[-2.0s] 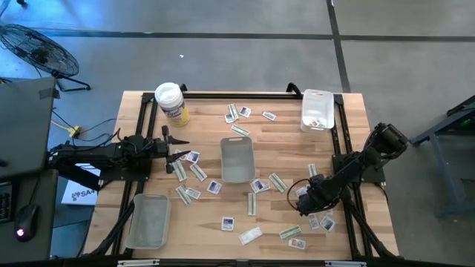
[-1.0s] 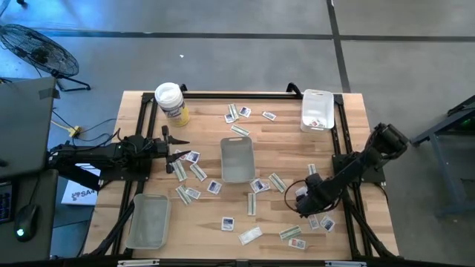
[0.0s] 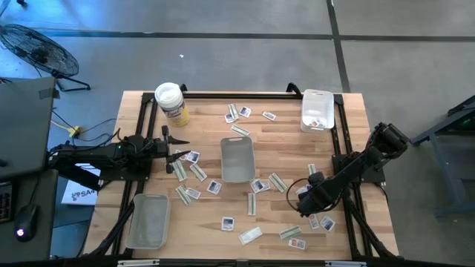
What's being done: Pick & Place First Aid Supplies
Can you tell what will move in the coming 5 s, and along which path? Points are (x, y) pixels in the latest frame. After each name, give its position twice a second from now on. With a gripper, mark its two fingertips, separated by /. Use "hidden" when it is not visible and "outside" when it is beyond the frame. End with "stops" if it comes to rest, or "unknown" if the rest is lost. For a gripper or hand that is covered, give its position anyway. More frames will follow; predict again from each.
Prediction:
small bandage packet: (326, 208) (325, 205) (324, 203) (324, 202) (322, 201) (320, 199) (318, 198) (315, 196) (312, 194) stops
robot's right gripper: (320, 196)/(328, 194) (318, 193)/(324, 191) (319, 194)/(325, 192) (320, 195)/(324, 194) (321, 195)/(321, 195) (317, 194)/(317, 194) (312, 187)/(312, 187) (305, 175)/(305, 175) (302, 181)/(307, 179) stops

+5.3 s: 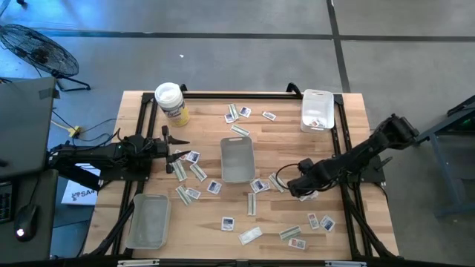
small bandage packet: (311, 194) (311, 194) (311, 194) (313, 192) (309, 164) (308, 126) (311, 114) stops
robot's right gripper: (303, 184)/(309, 182) (304, 185)/(312, 182) (305, 185)/(308, 184) (310, 183)/(310, 183) (303, 159)/(303, 159) (307, 107)/(308, 107) (310, 109)/(310, 109) (312, 104)/(315, 103) (290, 114)/(297, 109) (278, 162)/(283, 155) (301, 197)/(304, 189)

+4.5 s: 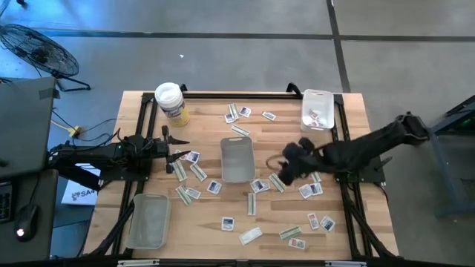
blue and white wipe packet: (306, 191) (306, 191) (306, 191) (306, 191) (306, 191) (306, 192) (312, 193) (272, 174) (259, 169) (247, 165) (237, 162)
robot's right gripper: (278, 162)/(283, 155) (301, 197)/(304, 189) (313, 195)/(315, 189) (314, 196)/(315, 190) (313, 197)/(314, 191) (314, 194)/(315, 192) (319, 196)/(319, 196) (268, 177)/(268, 177) (235, 164)/(235, 164) (236, 162)/(238, 158) (266, 187)/(266, 181)

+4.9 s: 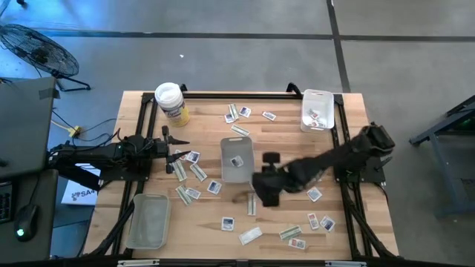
blue and white wipe packet: (258, 185) (258, 185) (257, 186) (256, 186) (255, 187) (263, 184) (266, 183) (265, 183) (264, 185) (262, 188) (246, 176)
robot's right gripper: (260, 181)/(260, 175) (267, 199)/(265, 195) (265, 189)/(263, 185) (263, 186)/(261, 183) (263, 186)/(262, 184) (269, 187)/(269, 187) (268, 191)/(267, 189) (268, 192)/(266, 185) (269, 188)/(269, 187) (266, 195)/(266, 195) (244, 186)/(244, 186)

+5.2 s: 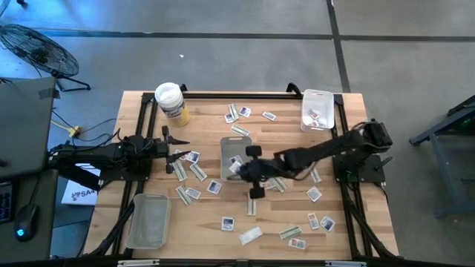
blue and white wipe packet: (314, 194) (314, 194) (314, 194) hidden hidden hidden hidden (234, 156) stops
robot's right gripper: (239, 174)/(239, 174) (241, 165)/(241, 164) (255, 180)/(254, 176) (300, 203)/(303, 197) (307, 191)/(312, 188) (308, 192)/(309, 192) (289, 189)/(289, 189) (234, 163)/(234, 162) (233, 161)/(233, 161) (237, 166)/(238, 161) (266, 215)/(266, 210)

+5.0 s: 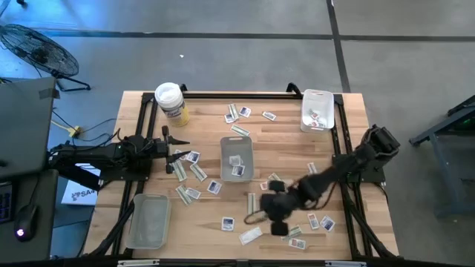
blue and white wipe packet: (327, 223) hidden hidden hidden hidden hidden hidden hidden hidden (239, 162) (239, 162)
robot's right gripper: (266, 215)/(266, 210) (321, 219)/(324, 212) (326, 220)/(329, 216) (325, 222)/(329, 217) (323, 212)/(325, 210) (320, 209)/(321, 209) (260, 175)/(260, 175) (234, 151)/(234, 151) (237, 157)/(237, 156) (237, 172)/(238, 167) (252, 220)/(251, 215)

